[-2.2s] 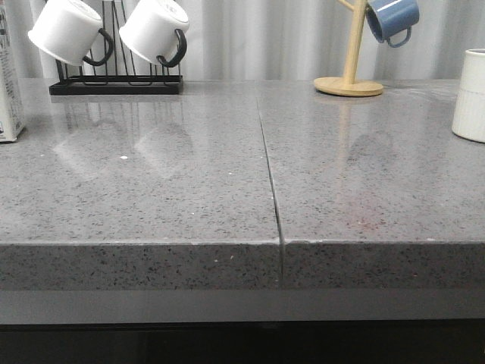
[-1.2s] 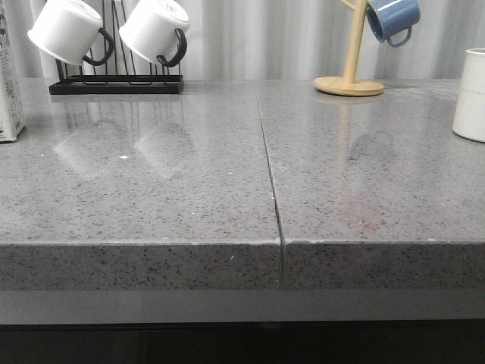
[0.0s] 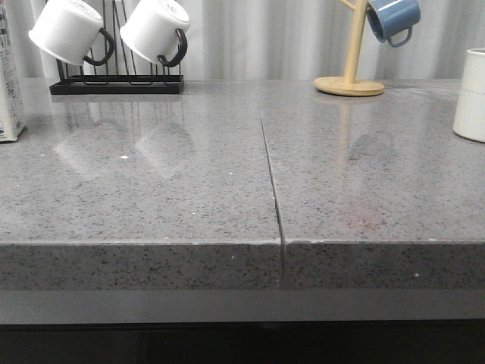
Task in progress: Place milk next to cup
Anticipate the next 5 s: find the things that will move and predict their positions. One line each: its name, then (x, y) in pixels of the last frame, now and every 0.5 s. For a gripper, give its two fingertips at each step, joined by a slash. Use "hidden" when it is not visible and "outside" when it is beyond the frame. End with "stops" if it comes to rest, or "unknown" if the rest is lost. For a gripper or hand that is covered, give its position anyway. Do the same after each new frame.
white ribbed HOME mug: (472, 96) (472, 96) (472, 96) (474, 95) (453, 78) (315, 69) (270, 87) (264, 97) stops
robot's right gripper: outside outside outside outside outside (345, 46)/(349, 47) (301, 82)/(305, 82) (297, 89)/(310, 89) (316, 78)/(330, 79) (422, 53)/(424, 53) outside

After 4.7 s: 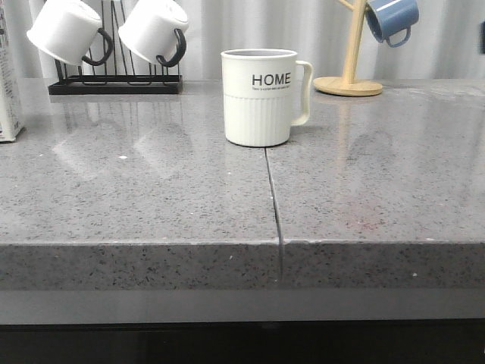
blue and white milk carton: (9, 77) (9, 77) (9, 77) (9, 77) (9, 77) (9, 77) (9, 77) (9, 77) (23, 65) (42, 49) (136, 52)
robot's left gripper: outside outside outside outside outside outside outside outside outside outside (118, 5)/outside

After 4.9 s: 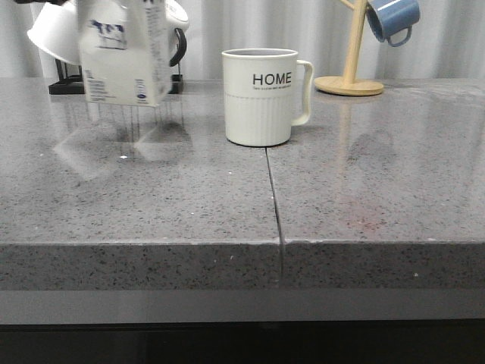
blue and white milk carton: (124, 49) (183, 62) (185, 69) stops
robot's left gripper: outside (163, 27)/(201, 22) (166, 41)/(204, 35) (152, 36)/(206, 26) (79, 4)/outside outside outside outside outside outside outside

